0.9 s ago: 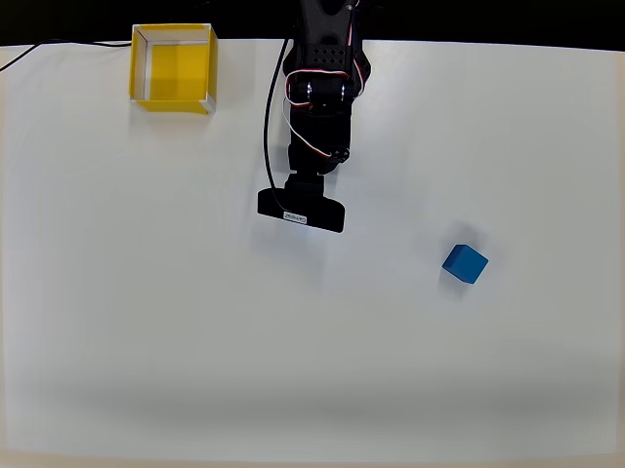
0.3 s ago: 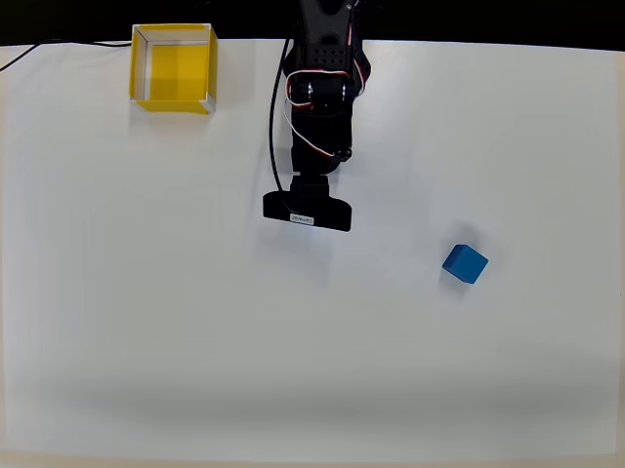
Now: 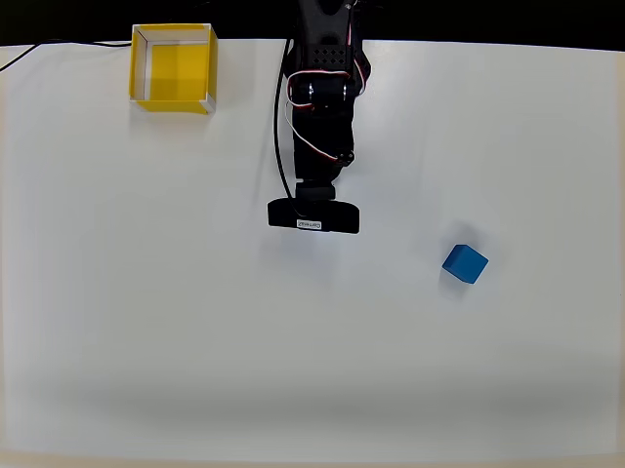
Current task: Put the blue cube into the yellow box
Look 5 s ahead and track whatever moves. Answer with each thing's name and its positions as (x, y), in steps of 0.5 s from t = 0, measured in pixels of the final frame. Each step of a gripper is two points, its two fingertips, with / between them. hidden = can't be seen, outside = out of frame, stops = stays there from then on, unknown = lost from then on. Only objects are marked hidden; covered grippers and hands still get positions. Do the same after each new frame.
blue cube: (465, 264) (465, 264) (465, 264) (465, 264) (465, 264) (465, 264) (467, 263) (461, 273) (405, 319) (297, 293) (199, 242)
gripper: (316, 184)/(317, 184) (352, 242)/(373, 239) (396, 281)/(460, 260) (423, 289)/(488, 260) (437, 291)/(499, 260) (460, 294)/(517, 260) (473, 291)/(513, 263) (464, 296)/(485, 280) (394, 345)/(420, 335) (273, 342)/(303, 344) (175, 212)/(200, 229)

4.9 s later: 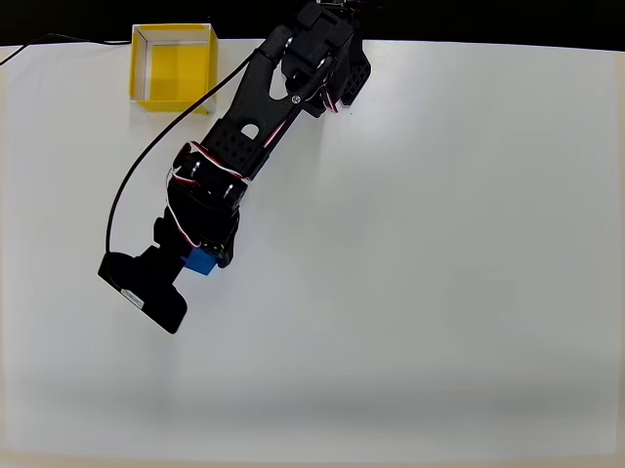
blue cube: (202, 255) (188, 191) (174, 126) (164, 72) (170, 64) stops
gripper: (184, 242)/(212, 256) (138, 117)/(154, 143) (153, 74)/(163, 101) (168, 63)/(175, 90) (169, 55)/(175, 83) (163, 48)/(171, 97) (183, 46)/(198, 95) (173, 54)/(195, 104) (205, 179)/(237, 200) (311, 206)/(311, 206) (309, 190)/(309, 190)

